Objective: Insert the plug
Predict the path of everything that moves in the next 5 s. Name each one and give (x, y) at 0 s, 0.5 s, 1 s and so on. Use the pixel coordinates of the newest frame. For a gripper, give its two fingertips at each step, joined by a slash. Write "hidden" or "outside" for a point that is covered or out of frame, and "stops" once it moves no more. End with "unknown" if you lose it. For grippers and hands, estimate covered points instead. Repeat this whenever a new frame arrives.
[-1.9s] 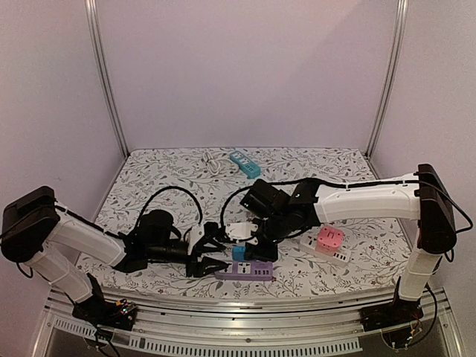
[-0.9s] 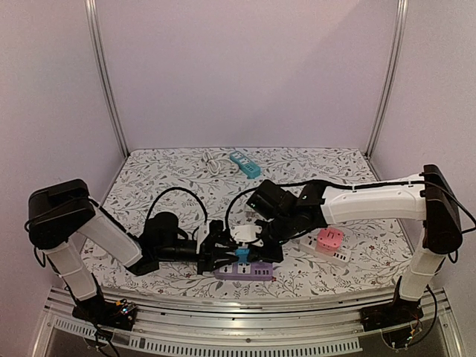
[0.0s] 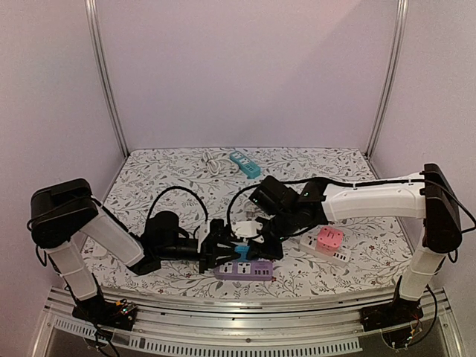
robot's left gripper: (239, 249)/(240, 255) (239, 251)/(239, 254) (236, 252)/(236, 255) (237, 252)/(238, 255) (239, 250)/(239, 254) (239, 250)/(240, 254) (236, 252)/(237, 255) (236, 256)/(236, 259) (236, 258)/(236, 261) (236, 260)/(236, 272) (235, 263)/(233, 285)
robot's right gripper: (248, 257)/(248, 253) (247, 258)/(248, 243) (245, 254)/(246, 243) (250, 260)/(250, 256) (252, 257)/(252, 253) (252, 258)/(252, 253) (250, 258)/(250, 254) (249, 262)/(249, 258) (249, 263)/(249, 259) (249, 266)/(249, 257) (248, 270)/(250, 253)

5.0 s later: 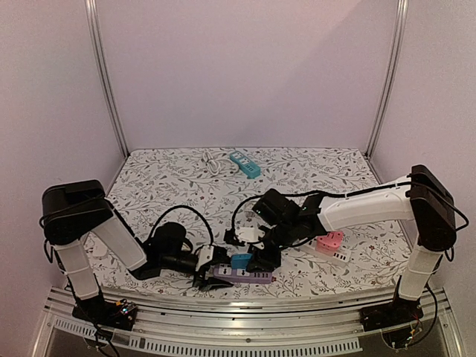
blue plug adapter: (242, 261) (242, 261) (243, 260) (243, 260) (243, 259) (244, 241) (244, 236) stops
purple power strip: (243, 274) (243, 274) (243, 274) (243, 274) (243, 273) (244, 254) (244, 249) stops
teal power strip: (245, 164) (245, 164) (245, 164) (245, 164) (245, 164) (245, 164) (245, 164) (245, 164) (246, 164) (255, 164) (227, 172)
robot's left gripper: (234, 263)/(232, 285) (231, 262)/(230, 285) (231, 262)/(230, 286) (230, 256)/(230, 286) (220, 250)/(220, 284) (211, 223)/(216, 256) (194, 173)/(210, 197) (200, 123)/(222, 131) (196, 164)/(216, 161) (214, 163)/(220, 162) (176, 175)/(176, 175)
robot's right gripper: (248, 270)/(250, 253) (246, 264)/(247, 256) (248, 264)/(249, 258) (250, 278)/(255, 251) (252, 283)/(258, 260) (252, 263)/(261, 247) (255, 261)/(270, 239) (261, 247)/(276, 222) (260, 246)/(276, 222) (261, 249)/(276, 226) (261, 251)/(276, 224)

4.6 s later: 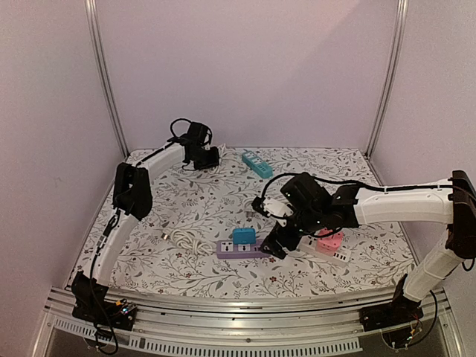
blue plug adapter: (244, 236) (244, 236) (244, 236) (244, 236) (252, 230) (272, 213) (284, 206) stops
purple power strip: (244, 249) (244, 249) (244, 249) (244, 249) (251, 241) (271, 225) (280, 219) stops
teal power strip: (257, 164) (219, 173) (186, 182) (187, 184) (187, 185) (184, 199) (185, 204) (185, 204) (186, 209) (197, 250) (212, 263)
robot's left gripper: (215, 163)/(216, 163) (160, 180)/(161, 180) (129, 207)/(129, 207) (128, 211)/(129, 211) (127, 216)/(128, 216) (119, 231)/(120, 232) (120, 233)/(133, 246) (159, 205)/(174, 222) (178, 206)/(183, 213) (189, 254)/(190, 265) (197, 250)/(197, 277)
robot's right gripper: (261, 249)/(277, 225) (258, 248)/(271, 220) (209, 255)/(213, 225) (220, 255)/(221, 233) (228, 244)/(230, 230) (247, 223)/(252, 211) (255, 216)/(267, 199) (247, 212)/(262, 191) (247, 205)/(264, 181) (260, 192)/(282, 168) (259, 202)/(281, 178)

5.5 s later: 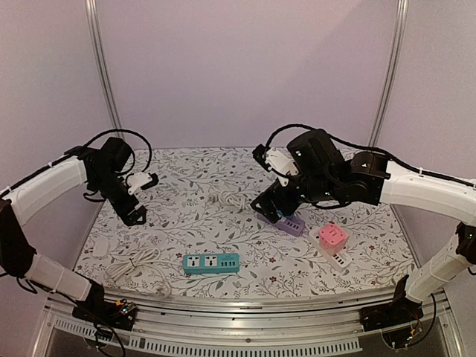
white plug adapter: (100, 247) (100, 247) (100, 247) (102, 247) (110, 200) (120, 150) (131, 144) (151, 152) (158, 160) (165, 171) (182, 198)
robot's left gripper: (129, 202)/(144, 223) (84, 237)/(93, 260) (99, 236)/(96, 260) (101, 241)/(99, 257) (107, 228)/(107, 243) (117, 143)/(120, 166) (132, 134)/(139, 162) (145, 141)/(155, 168) (155, 151)/(165, 178) (161, 157)/(172, 183) (166, 198)/(174, 239)
robot's right gripper: (252, 205)/(277, 182) (213, 217)/(239, 189) (199, 230)/(224, 198) (202, 236)/(226, 204) (217, 237)/(242, 206) (244, 165)/(273, 157) (177, 149)/(204, 147) (155, 153)/(184, 151) (156, 150)/(176, 149) (164, 162)/(175, 162) (185, 199)/(188, 197)

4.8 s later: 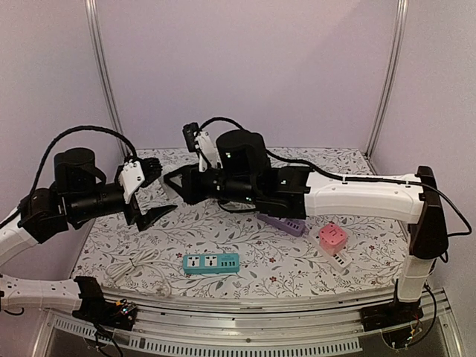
white plug adapter: (170, 185) (206, 224) (213, 242) (211, 252) (210, 247) (212, 243) (211, 241) (209, 239) (206, 235) (193, 220) (188, 216)
robot's left gripper: (161, 169)/(176, 206) (178, 242)/(179, 278) (186, 238)/(193, 269) (185, 230)/(190, 268) (169, 220)/(174, 246) (185, 219)/(186, 241) (198, 235)/(197, 255) (202, 237)/(202, 247) (201, 239)/(201, 242) (183, 221)/(184, 224) (176, 216)/(178, 218)
robot's right gripper: (169, 176)/(173, 175) (205, 228)/(206, 223) (217, 244)/(217, 239) (211, 254)/(211, 250) (206, 249)/(206, 246) (215, 251)/(215, 247) (210, 244)/(210, 240) (206, 246)/(206, 242) (206, 246)/(205, 236) (222, 260)/(221, 232) (230, 270)/(229, 257)

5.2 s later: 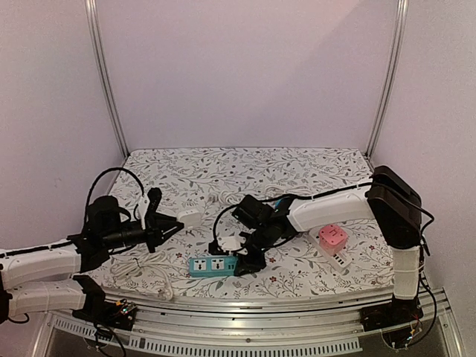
teal power strip: (217, 266) (234, 271) (235, 271) stops
white plug adapter: (190, 219) (210, 236) (225, 243) (238, 244) (239, 248) (237, 255) (235, 255) (234, 256) (236, 257) (237, 259) (239, 260)
robot's left gripper: (181, 222)/(182, 224) (201, 237)/(202, 240) (216, 247)/(217, 250) (230, 246)/(231, 249) (229, 248)/(230, 251) (229, 254)/(230, 258) (226, 254)/(227, 257) (226, 255)/(226, 258) (227, 257)/(227, 261) (229, 258)/(230, 262) (232, 257)/(233, 279)
robot's right gripper: (238, 273)/(237, 260) (257, 284)/(256, 258) (246, 248)/(252, 219) (241, 247)/(242, 235) (243, 254)/(243, 250) (242, 262)/(242, 258) (239, 260)/(239, 256) (239, 262)/(239, 257) (240, 263)/(241, 259) (242, 266)/(243, 261) (240, 274)/(242, 257)

